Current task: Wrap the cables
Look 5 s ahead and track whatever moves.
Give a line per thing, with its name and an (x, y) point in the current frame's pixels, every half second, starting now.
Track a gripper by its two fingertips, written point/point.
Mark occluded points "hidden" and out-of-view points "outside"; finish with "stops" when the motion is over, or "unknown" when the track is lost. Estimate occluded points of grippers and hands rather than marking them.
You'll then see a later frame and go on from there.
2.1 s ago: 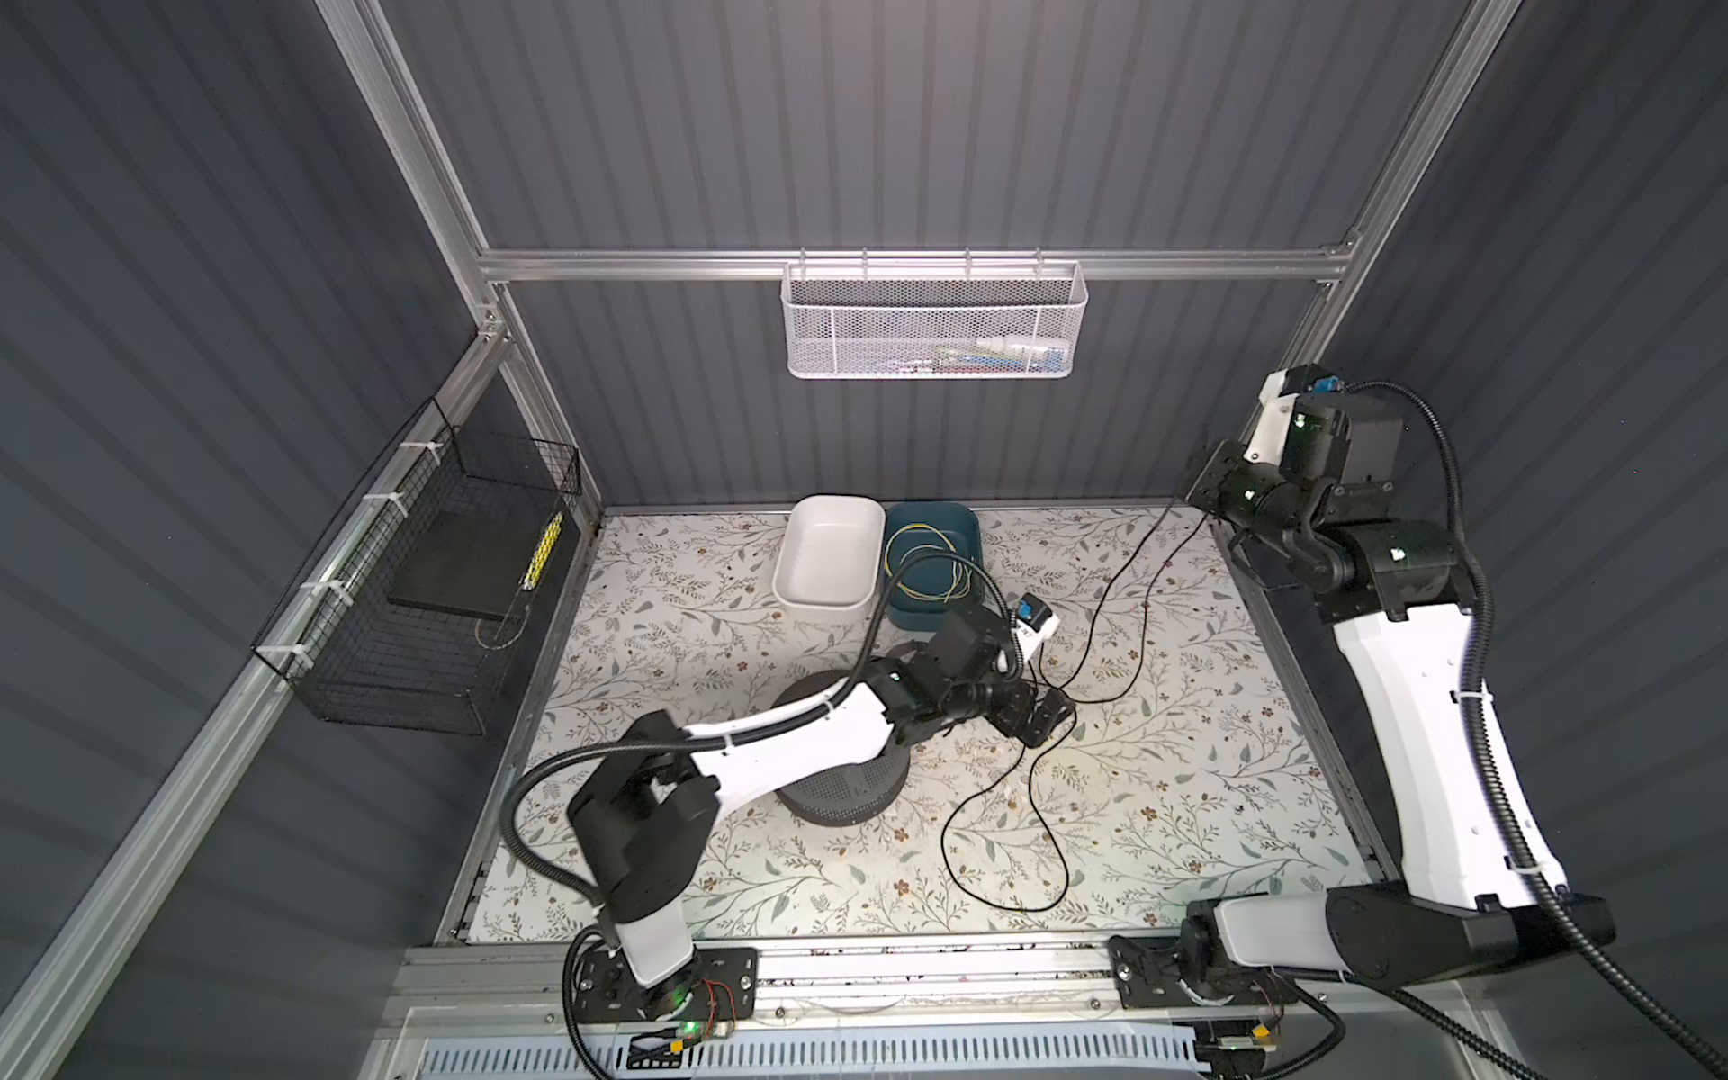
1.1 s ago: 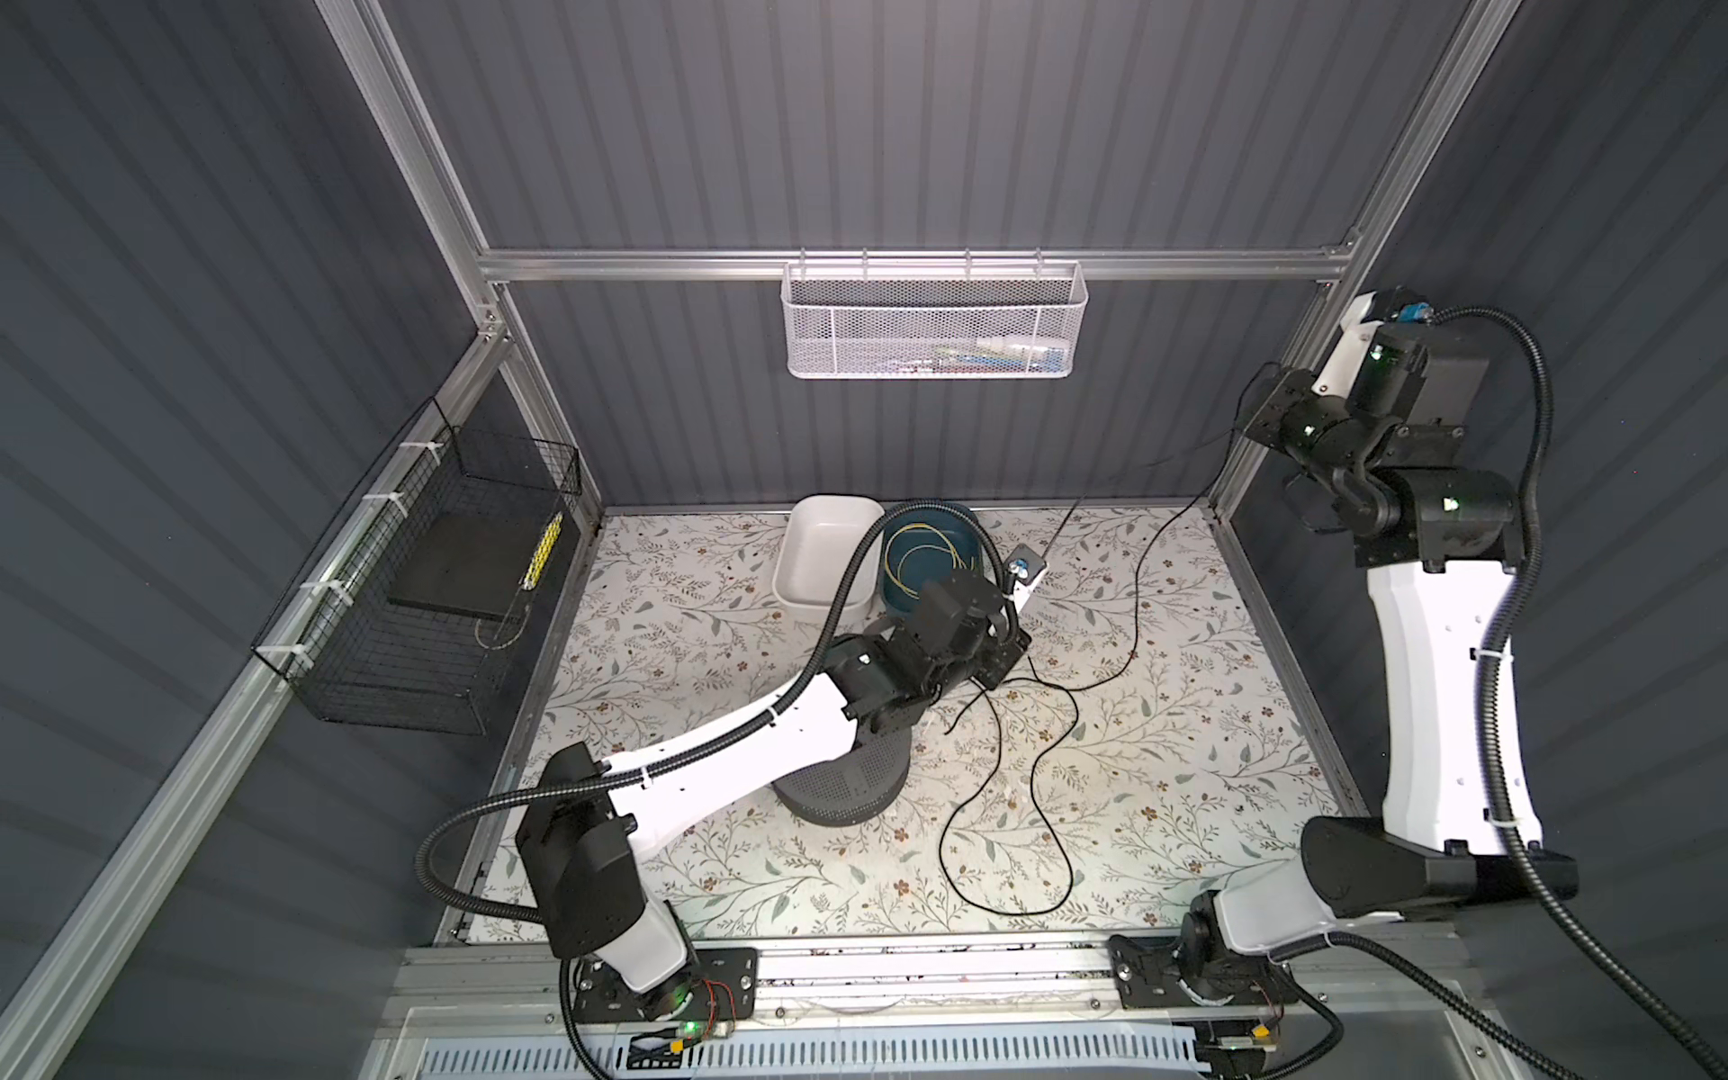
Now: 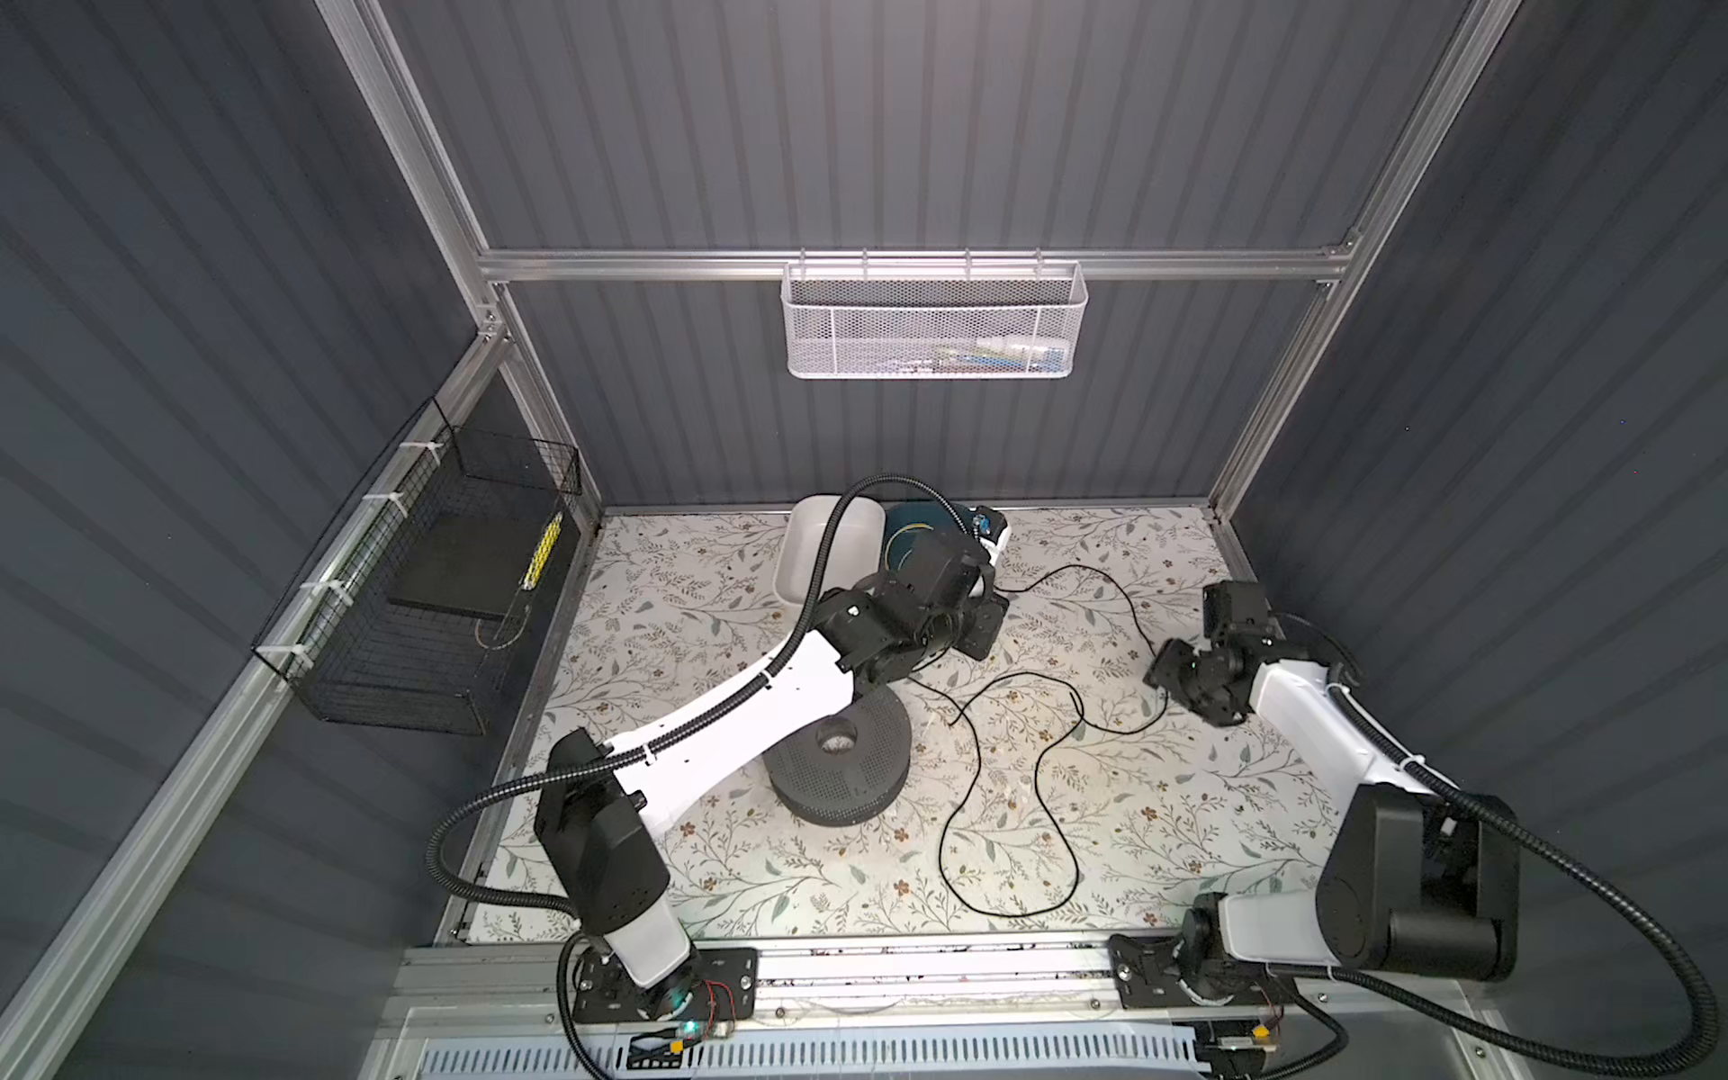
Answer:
black cable: (1045, 729) (1046, 727) (1050, 724) (1061, 712) (1064, 710) (1065, 711) (1073, 712) (1095, 704) (1120, 701) (1144, 697) (1164, 692)
robot's left gripper: (989, 599)/(990, 599) (996, 603)/(996, 603) (997, 602)/(997, 602) (1005, 610)/(1005, 610) (1005, 615)/(1005, 615) (1005, 614)/(1006, 614) (1006, 613)/(1006, 613) (1046, 588)/(1046, 588) (1082, 663)/(1086, 665) (1122, 586)/(1122, 586) (1067, 674)/(1068, 674)
robot's right gripper: (1153, 669)/(1192, 693) (1162, 671)/(1174, 679) (1204, 652)/(1204, 652) (1214, 620)/(1246, 639) (1077, 676)/(1107, 687) (1067, 706)/(1087, 713) (1077, 705)/(1077, 706) (1175, 653)/(1176, 653) (1279, 557)/(1279, 557) (1313, 561)/(1313, 561) (1382, 551)/(1382, 551)

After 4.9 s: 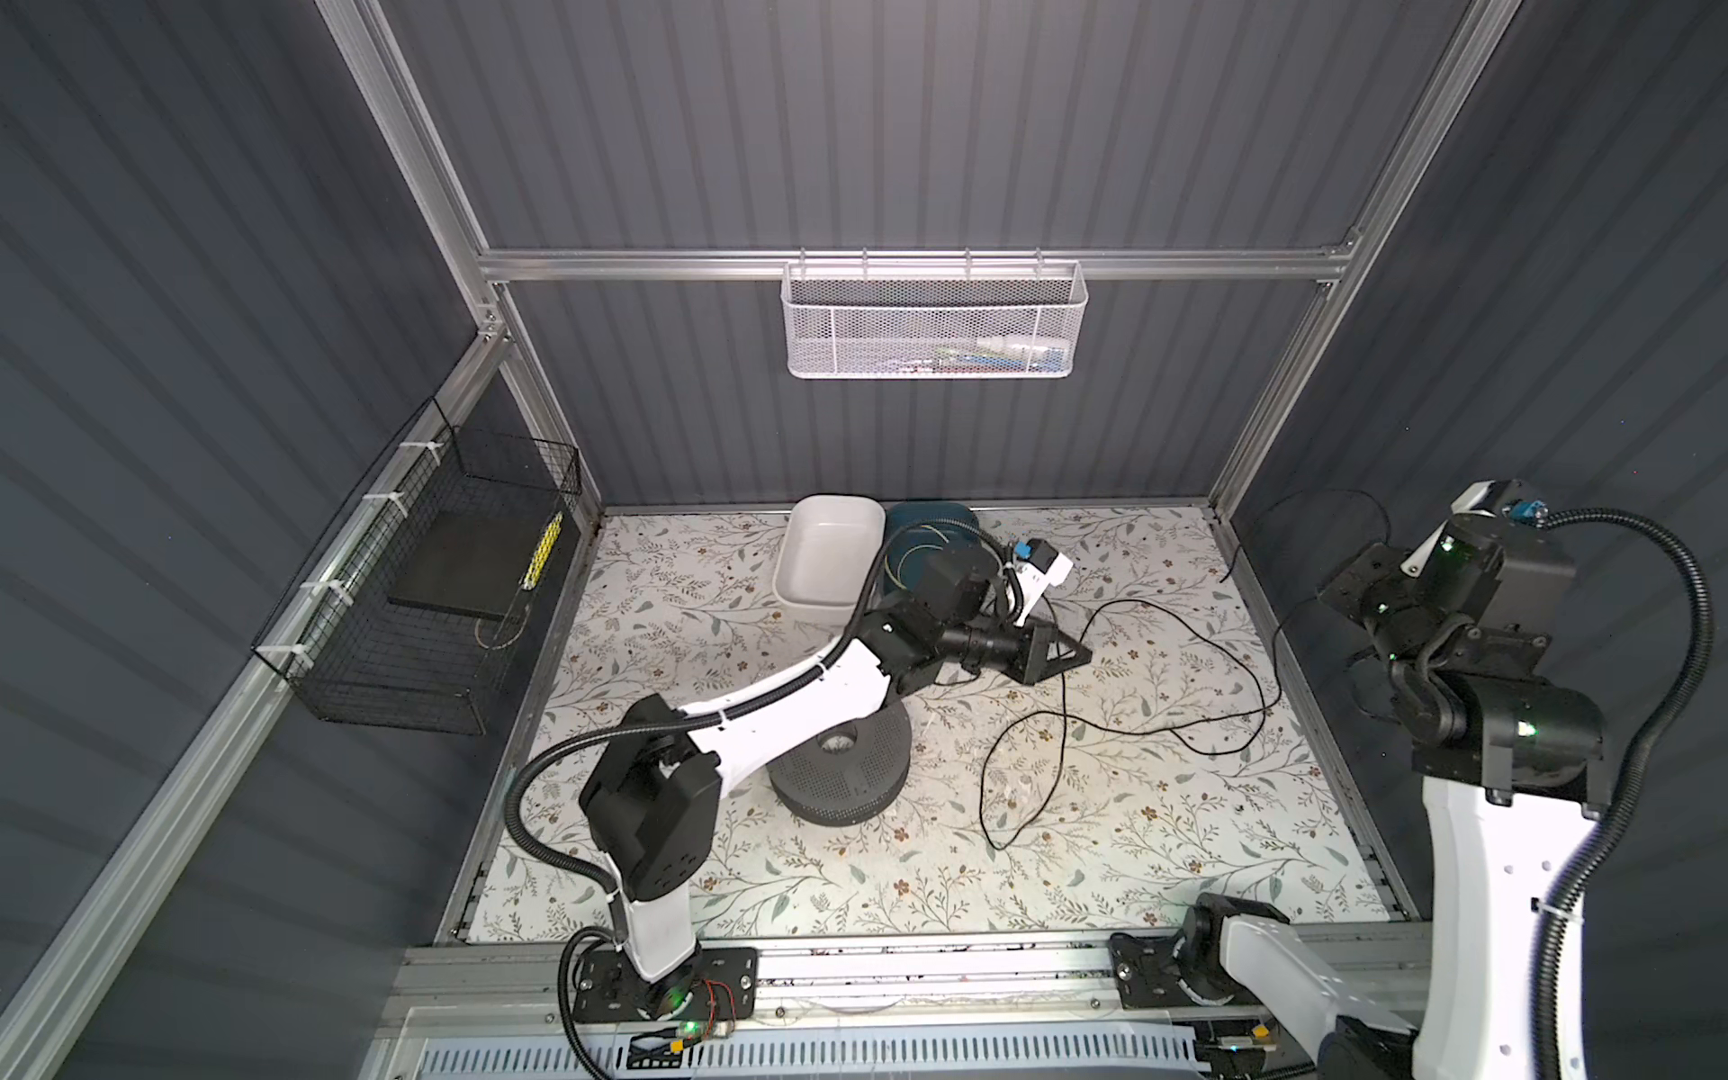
black cable: (1164, 694) (1166, 683) (1164, 686) (1128, 702) (1123, 707) (1117, 705) (1107, 702) (1103, 696) (1089, 694) (1041, 657) (1021, 651)
robot's left gripper: (1088, 654)/(1088, 654) (1012, 643)/(1012, 643) (1022, 665)/(1059, 697) (1015, 661)/(1035, 684) (972, 751)/(1007, 798) (1022, 630)/(1070, 672) (1137, 668)/(1181, 714) (1145, 623)/(1177, 646) (1147, 640)/(1148, 640) (1060, 401)/(1061, 402) (1051, 382)/(1052, 383)
robot's right gripper: (1371, 558)/(1371, 558) (1455, 494)/(1455, 494) (1449, 439)/(1449, 439) (1309, 514)/(1309, 515) (1280, 547)/(1281, 547) (1231, 568)/(1231, 568) (1181, 553)/(1181, 553) (1183, 550)/(1183, 550) (1179, 521)/(1205, 538) (1170, 612)/(1202, 637) (1017, 665)/(1047, 676)

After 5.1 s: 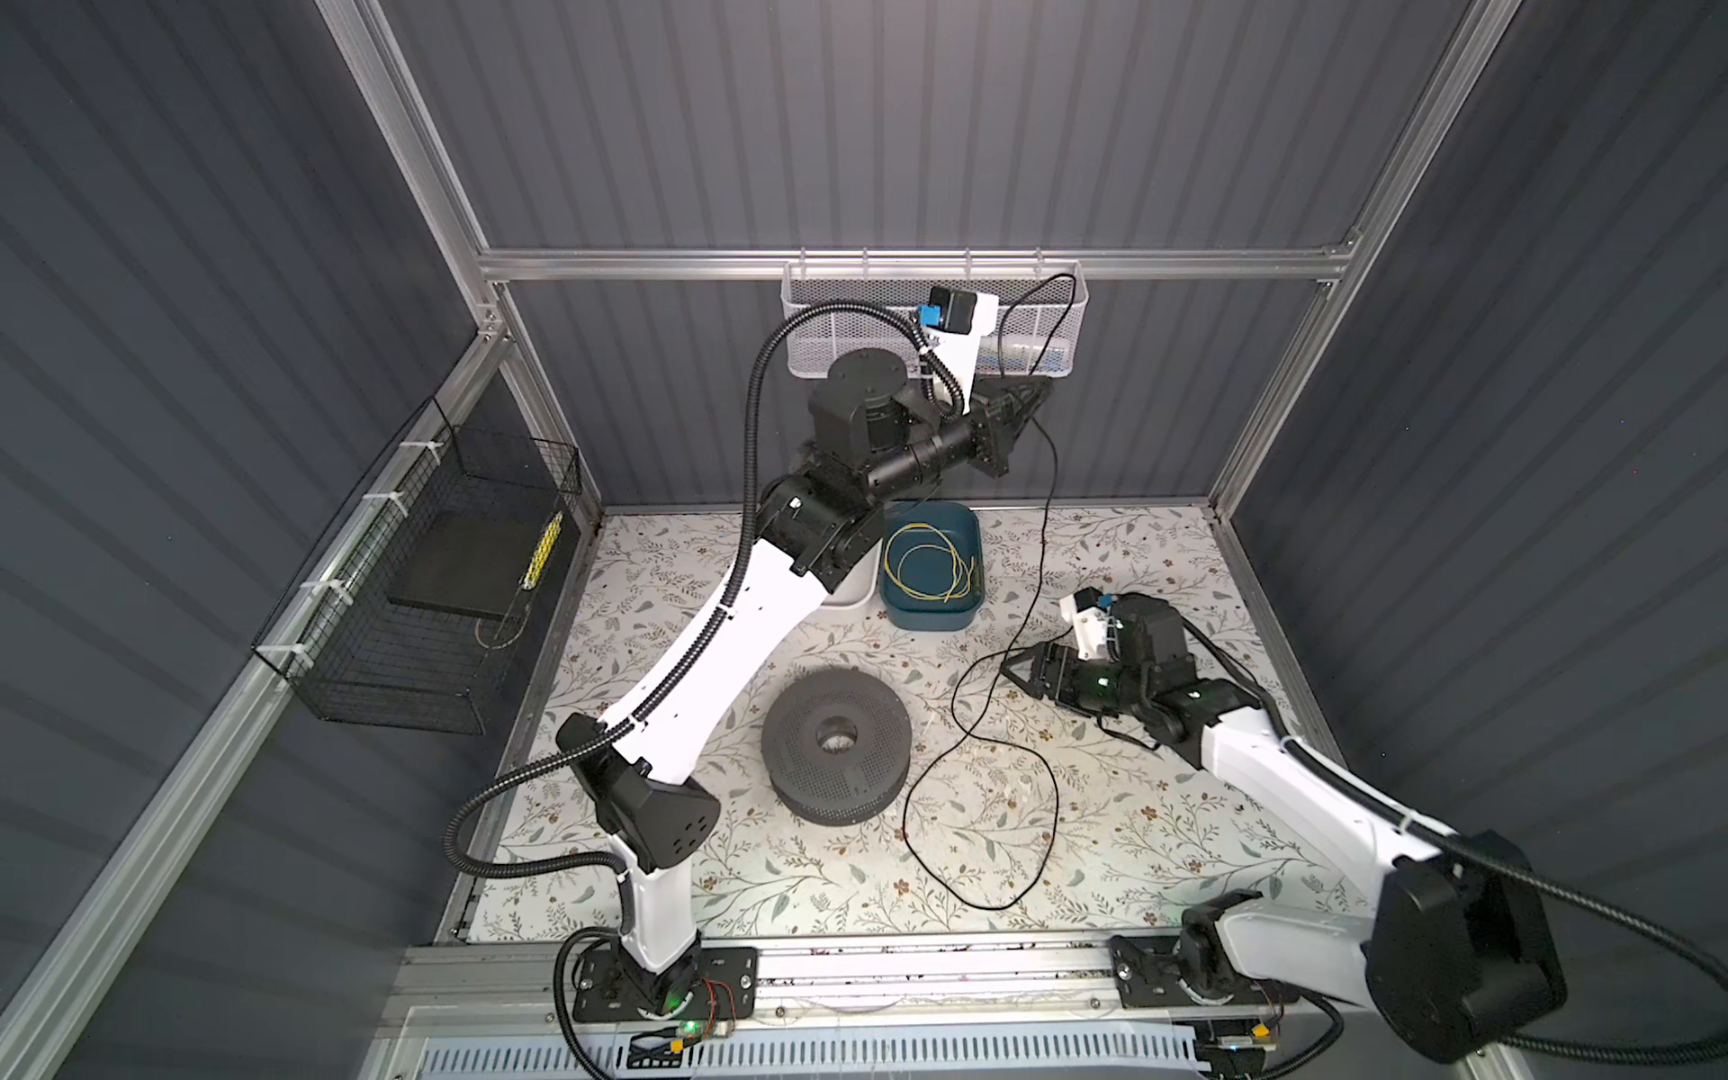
black cable: (1018, 651) (1030, 654) (1072, 647) (1118, 626) (1082, 624) (1039, 651) (1022, 677) (1011, 696) (1031, 699) (1042, 686) (1069, 657)
robot's left gripper: (1051, 385)/(1052, 385) (1044, 388)/(1045, 388) (930, 363)/(930, 364) (900, 431)/(900, 431) (835, 461)/(835, 461) (802, 467)/(803, 467) (798, 463)/(799, 463) (803, 470)/(804, 470) (817, 499)/(817, 499) (813, 514)/(813, 514) (756, 535)/(823, 542)
robot's right gripper: (1002, 664)/(1030, 674) (993, 665)/(994, 665) (1155, 603)/(1156, 603) (1308, 474)/(1309, 474) (1061, 622)/(1062, 622) (1007, 703)/(1046, 692) (1003, 715)/(1045, 693) (950, 552)/(963, 578) (871, 544)/(855, 592) (862, 505)/(860, 509) (952, 482)/(952, 483)

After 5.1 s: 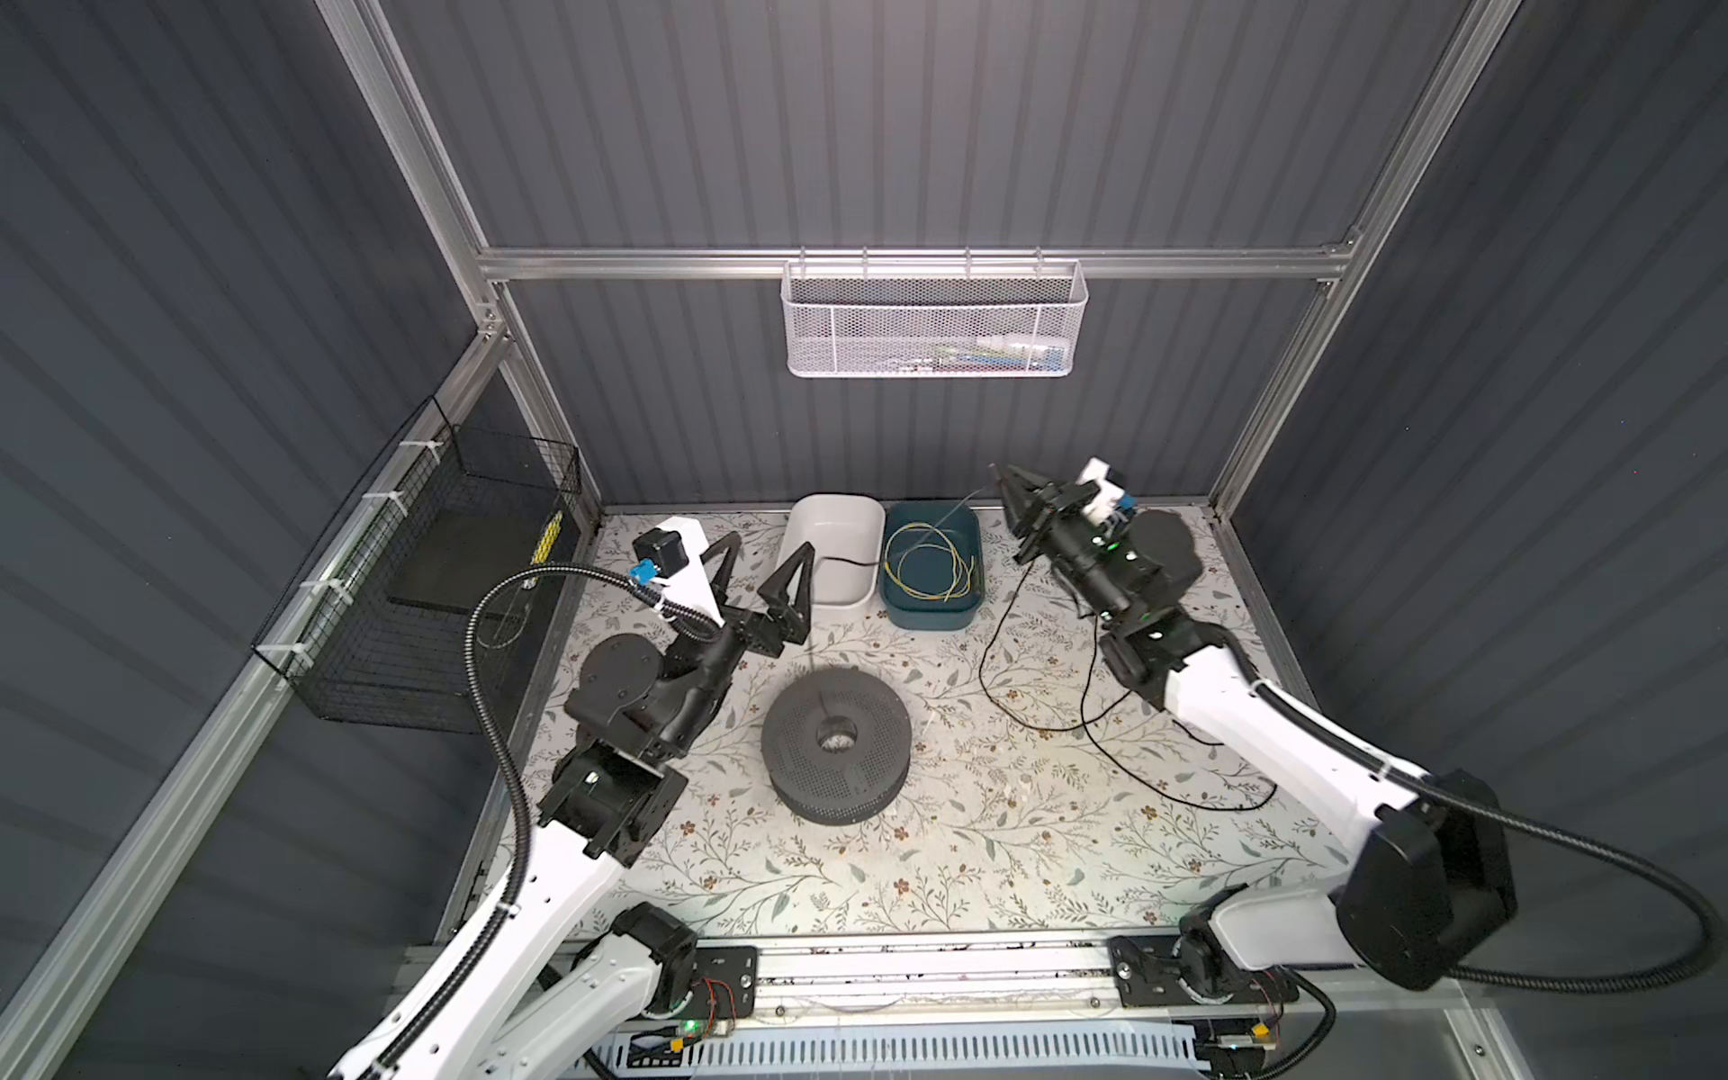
black cable: (1075, 651) (1110, 645) (1112, 640) (1122, 637) (1123, 638) (1127, 643) (1132, 652) (1126, 660) (1118, 680) stops
robot's left gripper: (744, 538)/(812, 549) (822, 608)/(874, 631) (861, 653)/(904, 684) (916, 665)/(951, 704) (941, 660)/(949, 667) (939, 660)/(939, 661) (950, 626)/(950, 626) (964, 647)/(964, 647) (981, 656)/(982, 656) stops
robot's right gripper: (999, 464)/(998, 465) (1038, 458)/(1038, 459) (1063, 438)/(1063, 439) (1071, 425)/(1071, 425) (1087, 425)/(1087, 425) (1141, 419)/(1141, 420) (1166, 486)/(1158, 518) (1131, 539)/(1140, 572) (987, 588)/(997, 598) (966, 587)/(973, 597) (967, 596)/(967, 596)

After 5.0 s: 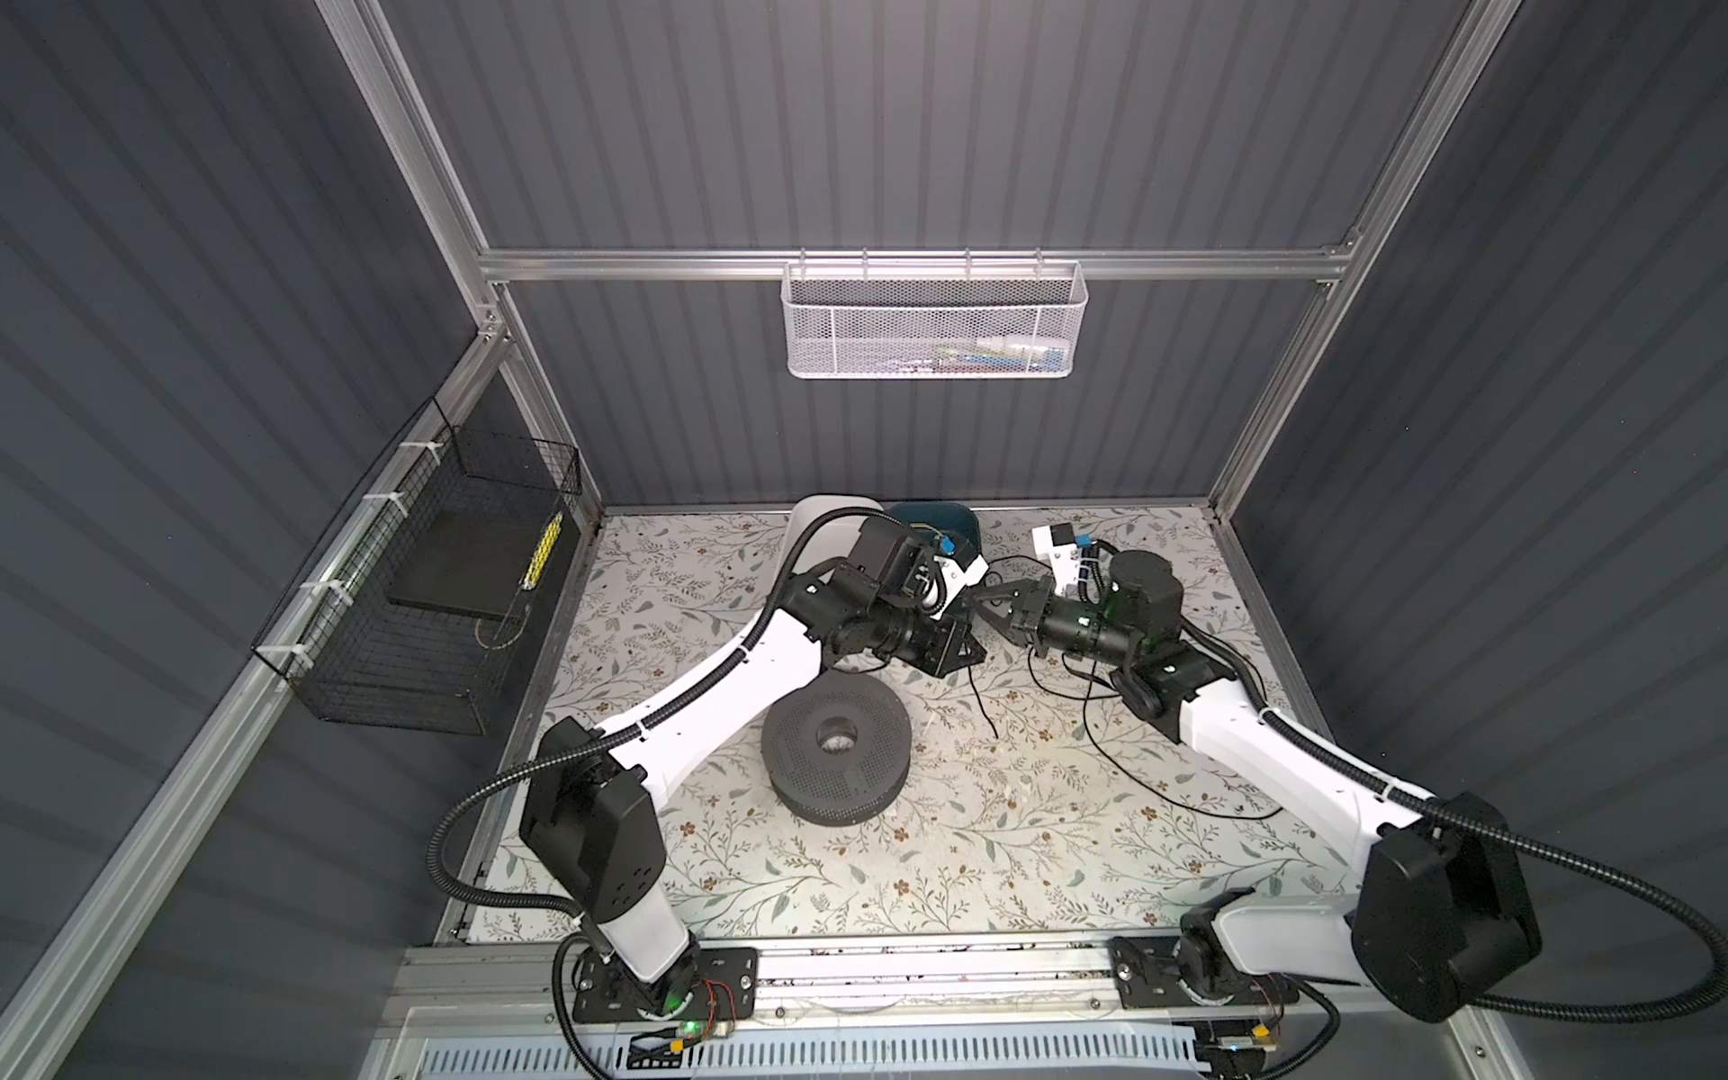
robot's left gripper: (984, 659)/(985, 659) (928, 687)/(958, 719) (959, 672)/(977, 704) (972, 679)/(982, 699) (978, 699)/(979, 700) (981, 683)/(982, 684) (971, 704)/(971, 704) (975, 695)/(976, 696) (957, 694)/(975, 715) (761, 717)/(816, 710) (770, 790)/(806, 763)
robot's right gripper: (967, 596)/(967, 596) (1003, 593)/(1003, 593) (1030, 585)/(1030, 585) (1040, 580)/(1040, 580) (1040, 584)/(1040, 584) (1029, 590)/(1034, 610) (997, 621)/(1004, 637) (982, 651)/(982, 653) (992, 637)/(993, 637) stops

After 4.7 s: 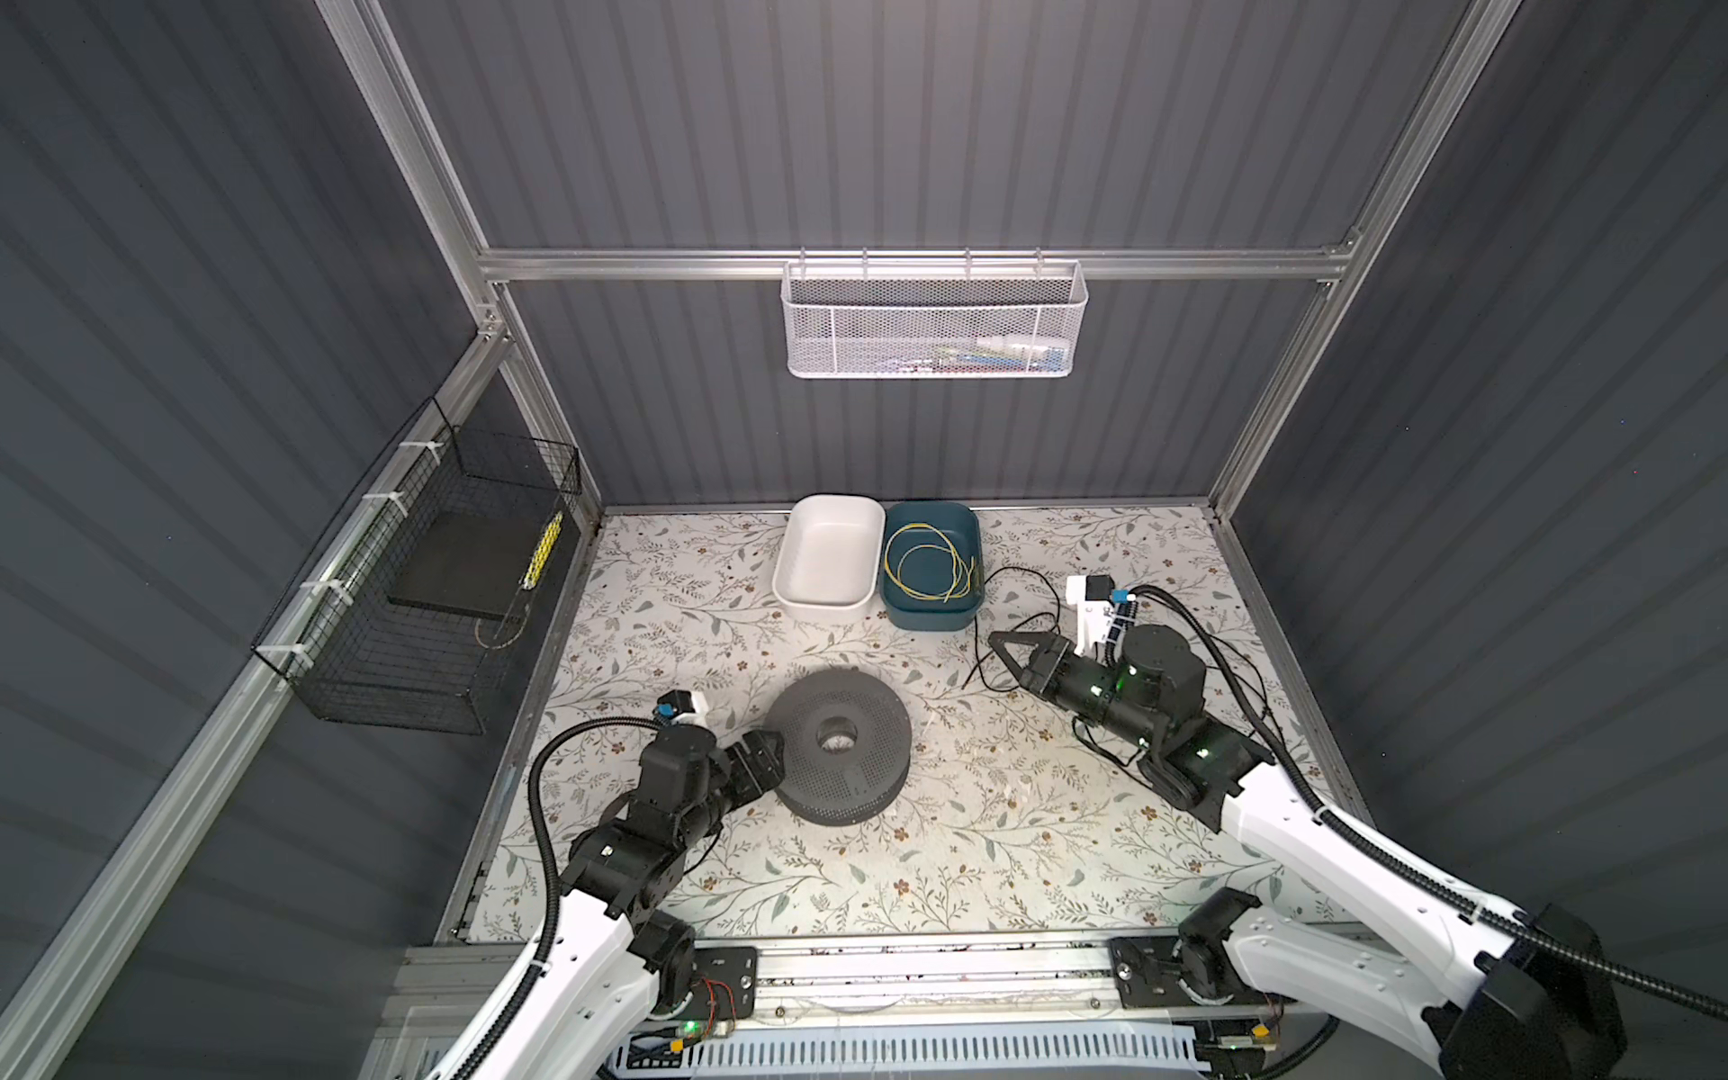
dark gray spool: (837, 745) (837, 745) (847, 730) (866, 704) (891, 688) (902, 687) (908, 684) (901, 690) (893, 696) stops
robot's left gripper: (732, 764)/(782, 740) (789, 787)/(815, 763) (807, 746)/(809, 744) (832, 664)/(833, 664) (912, 700)/(913, 700) (910, 696)/(928, 699) (910, 677)/(948, 687) (812, 677)/(860, 678) (844, 680)/(886, 683) (862, 671)/(892, 675) (868, 671)/(886, 673)
robot's right gripper: (992, 635)/(993, 635) (993, 639)/(993, 639) (997, 638)/(997, 638) (1006, 641)/(1007, 641) (1019, 641)/(1019, 641) (1014, 643)/(1015, 643) (1008, 640)/(1008, 641) (919, 597)/(919, 597) (882, 629)/(883, 629) (876, 635)/(877, 635) (870, 636)/(870, 636)

